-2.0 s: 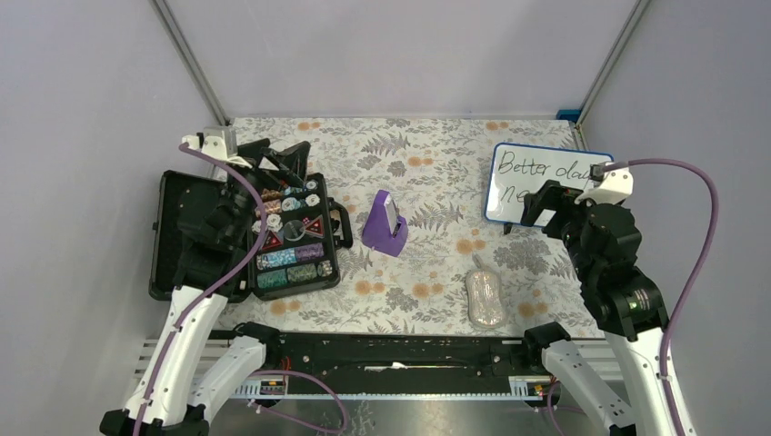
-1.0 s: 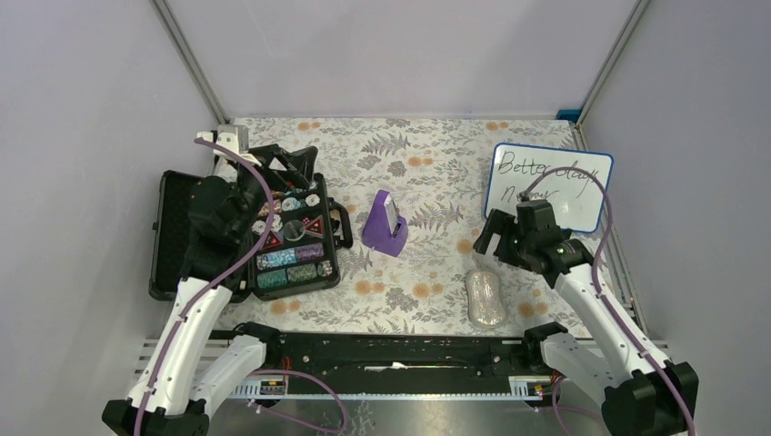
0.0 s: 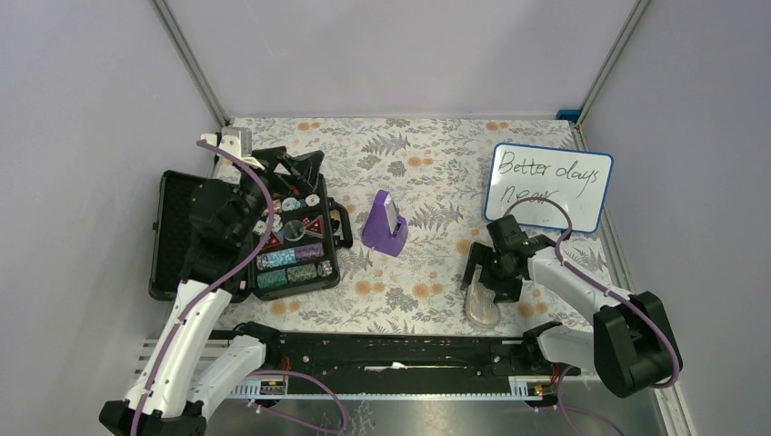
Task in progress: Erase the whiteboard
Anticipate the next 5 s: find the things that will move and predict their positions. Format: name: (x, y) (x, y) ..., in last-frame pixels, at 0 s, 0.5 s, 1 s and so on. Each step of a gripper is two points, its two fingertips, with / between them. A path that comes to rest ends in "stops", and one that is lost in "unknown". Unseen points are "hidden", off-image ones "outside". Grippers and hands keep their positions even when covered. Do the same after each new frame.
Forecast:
silver mesh sponge: (482, 299) (464, 290) (461, 289) (458, 289) (455, 287) (462, 274) (480, 235) (500, 183) (501, 195) (508, 205) (503, 183)
robot's left gripper: (286, 146)/(321, 151) (288, 147)/(322, 151) (288, 148)/(322, 151) (287, 147)/(322, 151) (287, 147)/(322, 151) (288, 148)/(322, 152) (292, 148)/(326, 154) (297, 152)/(331, 158) stops
robot's right gripper: (461, 288)/(492, 300) (443, 273)/(471, 285) (446, 285)/(474, 289) (437, 287)/(466, 286) (444, 286)/(456, 286) (454, 278)/(454, 278) (488, 219)/(488, 219) (501, 167)/(501, 167) (506, 187)/(506, 187) (518, 203)/(518, 203) (506, 170)/(506, 170)

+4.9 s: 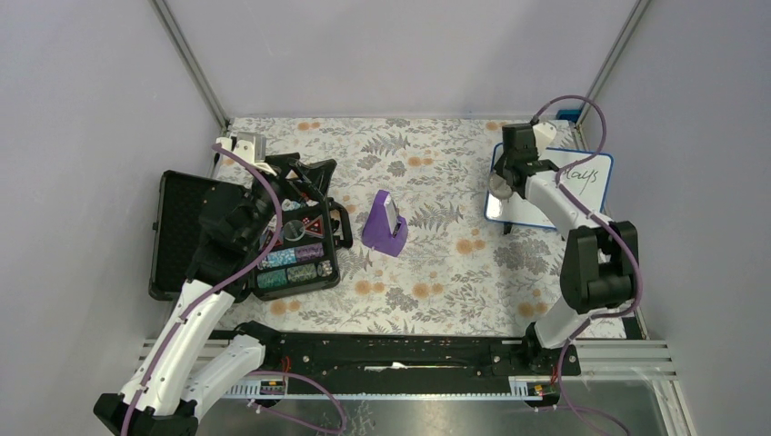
silver mesh sponge: (502, 181) (508, 203) (510, 193) (498, 200) (503, 207) (517, 185) (525, 206) (530, 202) (527, 190) (528, 218) (533, 195)
robot's right gripper: (507, 168)/(507, 168) (510, 194)/(510, 194) (516, 184)/(516, 184) (497, 187)/(497, 187) (509, 205)/(509, 205) (528, 169)/(528, 169) (530, 190)/(530, 190) (542, 199)/(542, 199) (532, 175)/(532, 175) (537, 222)/(537, 222) (545, 183)/(545, 183)

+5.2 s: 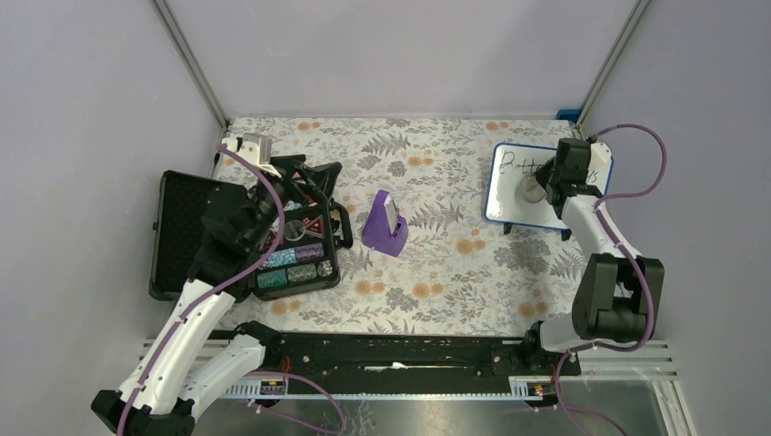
silver mesh sponge: (535, 185) (533, 213) (537, 225) (544, 196) (547, 203) (554, 191) (547, 202) (542, 214) (537, 223) (535, 229) (533, 200)
robot's left gripper: (305, 155)/(339, 163) (305, 155)/(339, 163) (305, 155)/(339, 163) (305, 155)/(339, 163) (305, 155)/(339, 163) (307, 155)/(341, 163) (307, 155)/(340, 163) (307, 155)/(341, 163) (324, 161)/(356, 171) (331, 161)/(364, 169) (330, 142)/(365, 146)
robot's right gripper: (543, 173)/(543, 173) (542, 195)/(542, 195) (546, 207)/(546, 207) (552, 181)/(552, 181) (550, 215)/(550, 215) (562, 180)/(562, 180) (555, 192)/(555, 192) (543, 229)/(543, 229) (540, 195)/(540, 195) (537, 226)/(537, 226) (547, 191)/(547, 191)

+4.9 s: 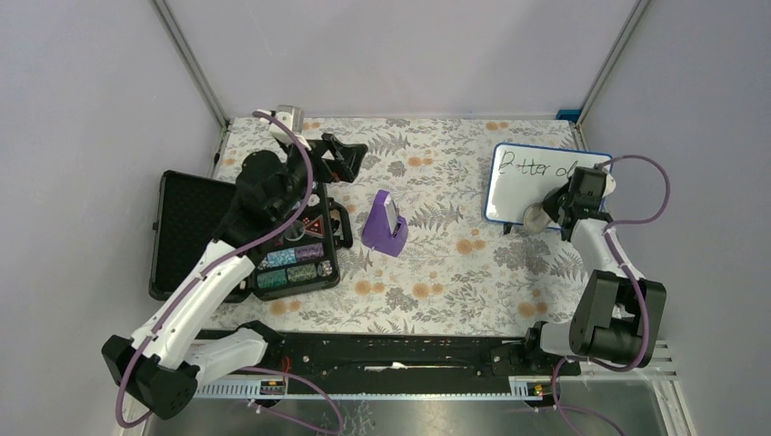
silver mesh sponge: (541, 214) (501, 140) (496, 144) (498, 169) (503, 189) (507, 194) (504, 202) (505, 208) (513, 208) (521, 208) (528, 206)
robot's left gripper: (331, 141)/(364, 145) (321, 148)/(356, 155) (337, 157)/(372, 165) (335, 162)/(370, 172) (319, 159)/(355, 170) (325, 161)/(360, 172) stops
robot's right gripper: (544, 204)/(544, 204) (509, 129)/(509, 129) (501, 131)/(501, 131) (502, 149)/(502, 149) (509, 198)/(509, 198) (513, 150)/(513, 150) (499, 159)/(499, 159) (514, 195)/(514, 195) (516, 144)/(516, 144) (518, 161)/(518, 161) (540, 200)/(540, 200)

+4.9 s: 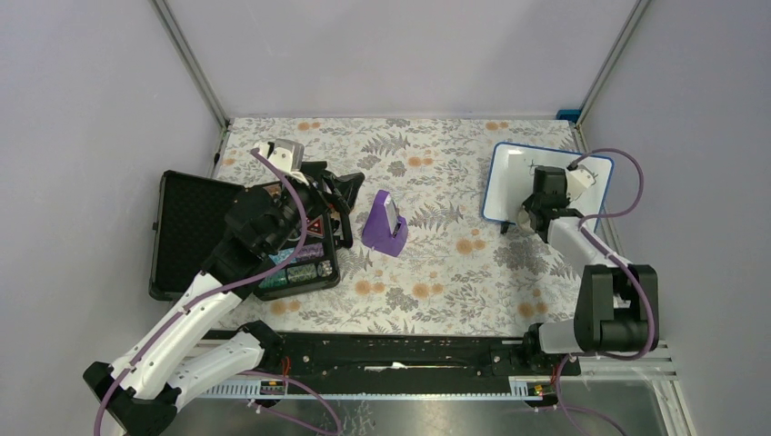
silver mesh sponge: (530, 213) (521, 175) (515, 173) (533, 205) (534, 171) (525, 177) (533, 202) (531, 173) (524, 170) (537, 192) (538, 167)
robot's right gripper: (537, 203)/(537, 203) (535, 154)/(535, 154) (520, 153)/(520, 153) (540, 194)/(540, 194) (546, 160)/(546, 160) (524, 156)/(524, 156) (543, 192)/(543, 192) (545, 163)/(545, 163) (534, 155)/(534, 155) (547, 182)/(547, 182) (550, 150)/(550, 150)

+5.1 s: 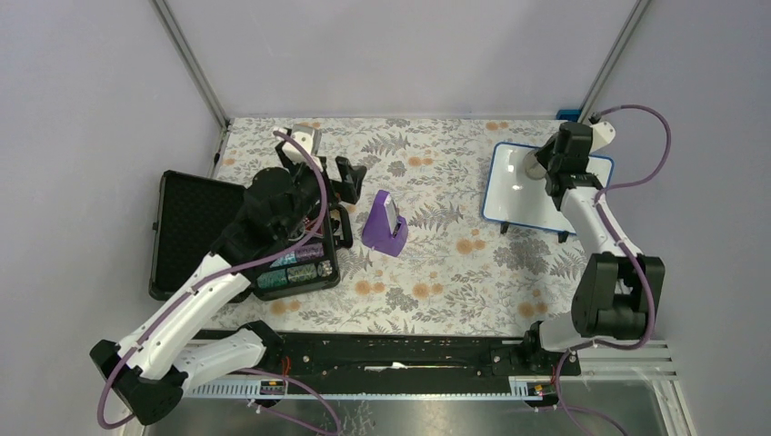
silver mesh sponge: (537, 163) (531, 171) (545, 194) (547, 155) (538, 174) (549, 201) (549, 166) (547, 175) (550, 199) (557, 181) (560, 167)
robot's left gripper: (326, 158)/(364, 167) (334, 142)/(373, 152) (333, 148)/(371, 159) (335, 149)/(373, 161) (340, 151)/(378, 164) (344, 154)/(382, 169) (338, 168)/(375, 183) (337, 169)/(375, 184) (342, 172)/(379, 186) stops
robot's right gripper: (546, 149)/(546, 149) (541, 159)/(541, 159) (556, 179)/(556, 179) (555, 140)/(555, 140) (547, 162)/(547, 162) (560, 187)/(560, 187) (559, 152)/(559, 152) (559, 157)/(559, 157) (561, 190)/(561, 190) (567, 169)/(567, 169) (569, 157)/(569, 157)

